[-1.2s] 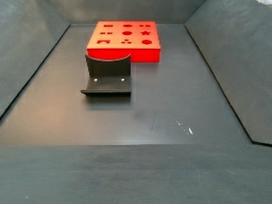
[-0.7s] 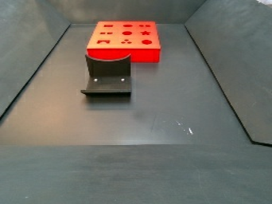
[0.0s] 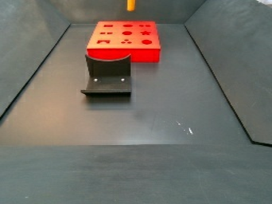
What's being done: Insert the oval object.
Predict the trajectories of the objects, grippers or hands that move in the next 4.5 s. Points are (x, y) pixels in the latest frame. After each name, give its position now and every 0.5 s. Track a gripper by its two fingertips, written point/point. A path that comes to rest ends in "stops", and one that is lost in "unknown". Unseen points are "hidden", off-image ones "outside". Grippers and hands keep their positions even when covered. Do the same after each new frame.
yellow oval peg: (131, 3) (129, 4) (127, 5) (127, 7) (128, 9) (128, 10) (128, 12) (127, 13) (128, 15) (132, 20)
robot gripper: outside outside outside outside (128, 3)/(129, 1) (128, 5)/(128, 3) (127, 7)/(128, 4) (127, 9)/(128, 6) (127, 11)/(128, 8) (132, 17)/(133, 15)

